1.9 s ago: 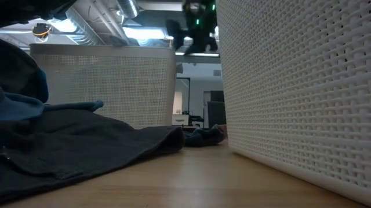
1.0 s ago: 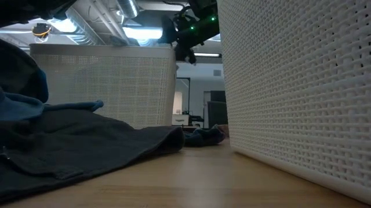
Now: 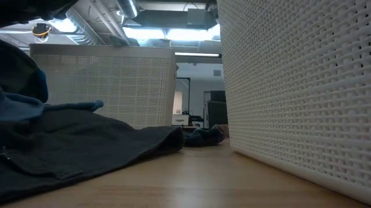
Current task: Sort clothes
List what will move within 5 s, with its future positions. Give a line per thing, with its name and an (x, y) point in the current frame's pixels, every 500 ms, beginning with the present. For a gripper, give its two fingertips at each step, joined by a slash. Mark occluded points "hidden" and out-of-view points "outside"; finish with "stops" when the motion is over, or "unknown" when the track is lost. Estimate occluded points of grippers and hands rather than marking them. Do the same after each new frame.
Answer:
gray sock with blue toe: (231, 132) (231, 132) (231, 132) (231, 132) (231, 132) (231, 132) (231, 132) (231, 132) (226, 121) (213, 93) (201, 64)
right gripper: outside outside outside (209, 97)/(220, 92) (217, 111)/(228, 109) (221, 126)/(233, 125) (224, 135)/(235, 134) (226, 136)/(233, 135) (222, 120)/(226, 120) (209, 79)/(213, 80) (196, 39)/(200, 41)

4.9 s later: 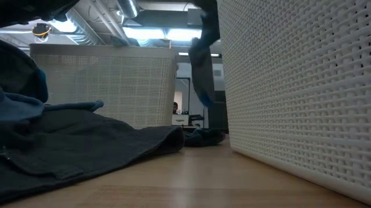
gray sock with blue toe: (202, 70) (194, 40) (189, 21) (167, 8) (159, 29) hidden (151, 61) (151, 61) (151, 61) (151, 61) hidden
right gripper: (198, 46)/(202, 48) (187, 11)/(192, 12) outside outside (159, 27)/(163, 28) (156, 46)/(163, 48) (160, 34)/(168, 38) (170, 21)/(178, 29) (176, 55)/(186, 61) (185, 110)/(196, 107) (187, 135)/(195, 132)

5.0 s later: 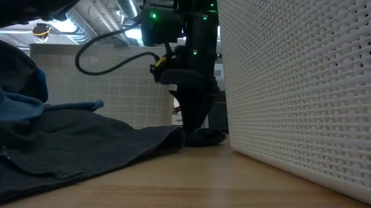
dark sock with pink tip: (201, 138) (202, 138) (190, 124) hidden hidden hidden hidden hidden hidden hidden hidden
right gripper: (187, 135)/(195, 132) (188, 139)/(192, 138) (179, 118)/(184, 118) (167, 100)/(171, 100) (155, 81)/(159, 82) (144, 68)/(149, 69) (142, 65)/(151, 67) (144, 55)/(153, 57) outside outside outside

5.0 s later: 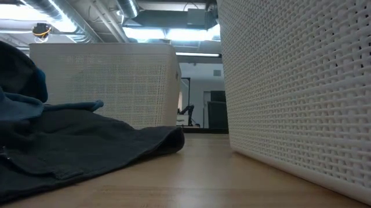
dark sock with teal patch: (16, 74) (16, 74) (16, 74) (23, 64) (50, 41) (117, 4) (113, 17) (113, 32) (115, 41) hidden hidden
left gripper: outside outside (3, 65)/(13, 65) (12, 51)/(20, 51) (23, 34)/(30, 34) outside outside (110, 22)/(114, 21) (113, 32)/(117, 31) (114, 35)/(122, 38) (122, 23)/(129, 27)

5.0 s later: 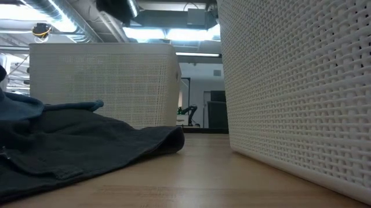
light blue sock: (13, 106) (13, 106) (13, 106) (13, 106) (13, 106) (13, 106) (14, 105) (21, 74) (86, 59) (132, 24) (123, 16)
left gripper: (122, 23)/(129, 27) (88, 28)/(95, 31) (21, 24)/(49, 46) (0, 81)/(1, 81) outside outside outside (1, 43)/(8, 45) (83, 22)/(89, 24) outside (114, 7)/(118, 7)

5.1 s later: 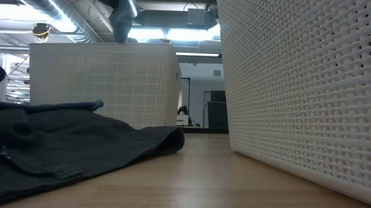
light blue sock: (121, 14) (109, 32) (100, 49) hidden hidden hidden hidden hidden hidden hidden hidden
blue sock: (49, 107) (49, 107) (49, 107) (49, 107) (49, 107) (49, 107) (49, 107) (49, 107) (49, 107) (54, 94) (60, 78)
left gripper: (114, 7)/(118, 7) (104, 22)/(109, 22) (101, 30)/(106, 30) (110, 29)/(116, 31) (112, 24)/(119, 27) (84, 23)/(97, 29) (30, 54)/(55, 65) (9, 102)/(35, 105) (13, 112)/(31, 113) (31, 95)/(44, 95) (52, 73)/(62, 74)

